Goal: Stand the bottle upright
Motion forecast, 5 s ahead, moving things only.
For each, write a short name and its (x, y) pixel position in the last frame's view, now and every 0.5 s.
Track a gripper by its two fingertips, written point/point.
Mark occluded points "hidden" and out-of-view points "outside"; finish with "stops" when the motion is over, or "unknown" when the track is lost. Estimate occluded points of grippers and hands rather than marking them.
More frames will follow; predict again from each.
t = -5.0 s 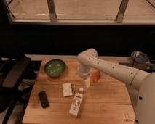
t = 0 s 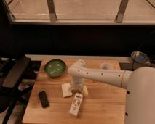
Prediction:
robot's right gripper: (85, 97)/(70, 92) (85, 97)/(70, 93) (85, 97)/(71, 92) (85, 97)/(70, 92) (85, 97)/(70, 92) (85, 97)/(70, 92) (85, 97)/(70, 92) (85, 97)/(70, 92) (85, 97)/(69, 93) (85, 97)/(70, 92) (91, 99)/(77, 89)

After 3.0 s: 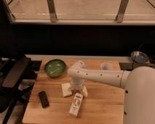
white labeled bottle: (76, 103) (76, 103) (76, 103) (76, 103) (76, 103) (76, 103) (76, 102) (76, 101) (75, 99) (75, 97) (75, 95)
robot's right gripper: (85, 97)/(70, 92) (85, 97)/(70, 92) (85, 97)/(69, 93) (85, 97)/(70, 92) (91, 99)/(77, 89) (89, 99)/(74, 90) (88, 99)/(74, 91) (88, 100)/(74, 91) (86, 99)/(75, 92) (82, 97)/(77, 94) (81, 94)/(77, 91)

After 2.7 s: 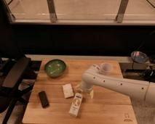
white labeled bottle: (76, 103) (76, 102) (76, 100) (75, 98) (75, 96) (75, 94) (74, 93) (74, 91) (74, 89) (73, 87) (73, 85)
robot's right gripper: (90, 99)/(76, 90) (88, 99)/(74, 91) (87, 99)/(73, 91) (84, 98)/(77, 93) (83, 96)/(77, 93) (80, 92)/(78, 91) (80, 88)/(78, 87) (79, 85)/(77, 84) (79, 82)/(77, 81) (78, 79)/(76, 78) (78, 74)/(76, 73)

